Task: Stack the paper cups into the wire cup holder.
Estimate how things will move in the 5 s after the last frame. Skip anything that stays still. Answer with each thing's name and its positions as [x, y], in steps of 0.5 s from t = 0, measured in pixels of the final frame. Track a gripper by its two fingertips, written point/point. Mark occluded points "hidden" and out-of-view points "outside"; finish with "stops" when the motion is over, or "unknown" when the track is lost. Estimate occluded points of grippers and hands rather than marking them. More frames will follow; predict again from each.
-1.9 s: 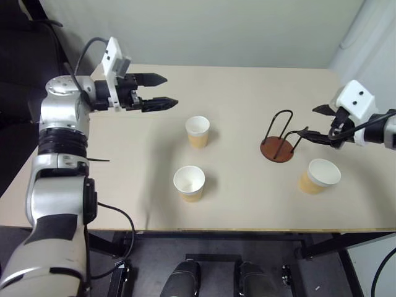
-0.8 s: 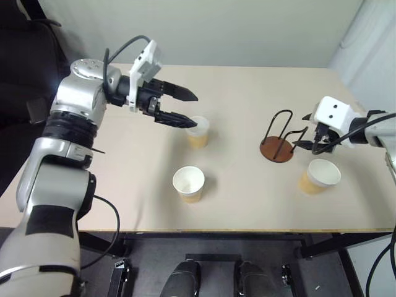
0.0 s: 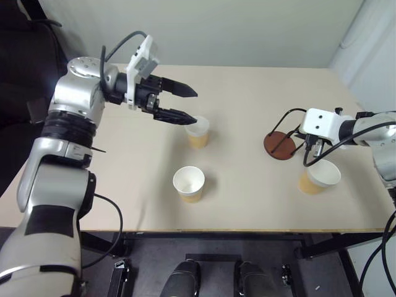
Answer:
wire cup holder with wooden base: [285, 136] [275, 144] [264, 152] [256, 153] [254, 157] stops
left gripper: [198, 95]/[198, 121] [200, 96]/[200, 122] [203, 97]/[202, 123] [203, 97]/[202, 123] [203, 97]/[202, 123] [203, 98]/[202, 123] [201, 100]/[201, 125] [199, 103]/[199, 127] [202, 112]/[198, 138] [203, 128]/[195, 155] [205, 130]/[194, 158]
right gripper: [295, 131]/[294, 135] [283, 136]/[282, 140] [271, 142]/[271, 146] [262, 146]/[261, 149] [255, 144]/[259, 162] [269, 131]/[270, 161] [293, 145]/[293, 177] [318, 167]/[320, 199] [324, 174]/[328, 205] [323, 175]/[328, 202] [325, 177]/[327, 188]

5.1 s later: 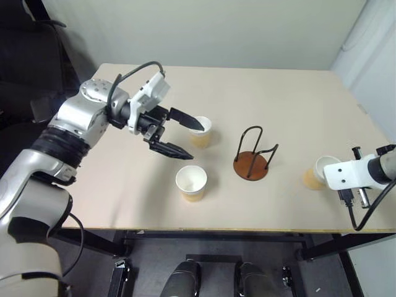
white and tan paper cup: [324, 173] [312, 117] [283, 121] [271, 134] [260, 153] [258, 157] stops
left gripper: [205, 130]/[194, 158] [200, 111]/[194, 138] [196, 106]/[191, 134] [197, 107]/[190, 135] [196, 107]/[191, 135] [189, 118]/[184, 145] [194, 94]/[188, 124] [189, 104]/[177, 131] [194, 121]/[180, 144] [197, 126]/[185, 144] [199, 129]/[191, 140]
right gripper: [325, 178]/[327, 185] [320, 126]/[316, 133] [295, 129]/[290, 137] [282, 142]/[279, 150] [270, 136]/[274, 157] [275, 114]/[273, 140] [286, 109]/[282, 134] [294, 106]/[289, 131] [296, 108]/[291, 132] [297, 110]/[291, 135] [296, 113]/[291, 138]

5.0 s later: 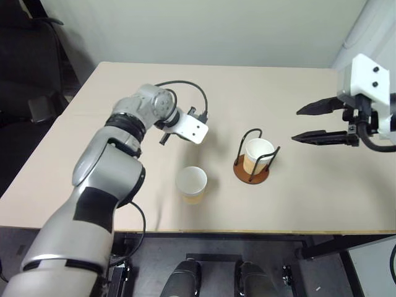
white and tan paper cup: [198, 132] [199, 106] [231, 89] [260, 97] [265, 110] [265, 120] [265, 132] [267, 135] [265, 137] [265, 144] [264, 152]
left gripper: [199, 129]/[191, 140] [202, 105]/[194, 116] [233, 90]/[225, 104] [258, 98]/[252, 112] [263, 110]/[256, 124] [263, 119]/[255, 132] [263, 129]/[254, 142] [265, 132]/[257, 145] [263, 133]/[254, 145] [255, 114]/[245, 134] [244, 90]/[233, 119]
right gripper: [296, 113]/[291, 138] [311, 121]/[308, 144] [314, 110]/[310, 133] [319, 108]/[315, 130] [327, 105]/[322, 128] [329, 107]/[324, 129] [329, 110]/[324, 132] [329, 112]/[323, 135] [328, 113]/[322, 135] [326, 115]/[321, 138] [326, 117]/[322, 140]

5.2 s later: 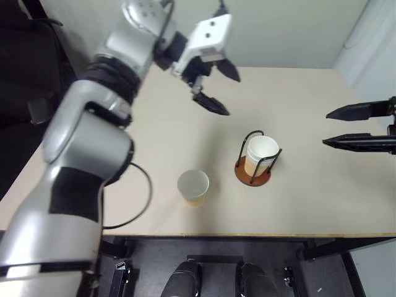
white and tan paper cup: [195, 186] [195, 186] [195, 186] [195, 186] [191, 188] [187, 188] [183, 188] [183, 188] [202, 150] [227, 117] [247, 115]
left gripper: [240, 82]/[230, 114] [210, 122]/[196, 150] [207, 147]/[189, 172] [203, 160]/[185, 184] [205, 169]/[185, 190] [201, 172]/[187, 188] [197, 176]/[190, 183] [197, 177]/[194, 180] [215, 138]/[212, 142] [241, 102]/[238, 108] [262, 99]/[259, 104]
right gripper: [325, 117]/[322, 141] [310, 121]/[309, 149] [311, 125]/[310, 152] [314, 123]/[314, 150] [312, 124]/[312, 150] [313, 125]/[312, 151] [314, 126]/[312, 151] [315, 126]/[313, 151] [322, 113]/[319, 137] [325, 106]/[322, 131] [329, 102]/[326, 128]

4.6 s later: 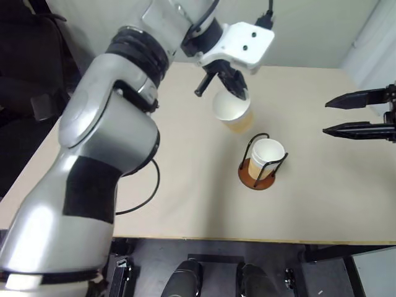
white and tan paper cup: [233, 110] [251, 116] [260, 124] [262, 130] [260, 133] [260, 134] [266, 134] [266, 136] [264, 140] [266, 143] [268, 148]
left gripper: [248, 95]/[245, 100] [267, 100]/[264, 106] [276, 109]/[272, 115] [278, 116]/[275, 121] [274, 120]/[271, 124] [275, 120]/[272, 125] [281, 120]/[278, 125] [281, 123]/[278, 127] [278, 127]/[275, 131] [281, 126]/[269, 140] [294, 117]/[274, 140]
right gripper: [325, 105]/[322, 131] [330, 101]/[327, 127] [340, 91]/[336, 118] [352, 83]/[348, 114] [355, 85]/[351, 117] [354, 88]/[350, 120] [355, 89]/[351, 121] [356, 89]/[352, 121] [356, 90]/[351, 122] [353, 94]/[349, 125] [353, 94]/[349, 125]

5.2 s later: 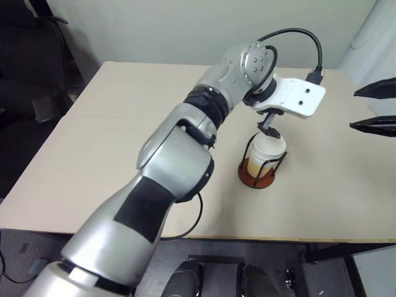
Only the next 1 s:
left gripper: [300, 113]/[280, 138] [273, 43]/[272, 84] [183, 40]/[196, 63]
right gripper: [353, 94]/[349, 125] [348, 103]/[343, 131] [342, 110]/[334, 129]

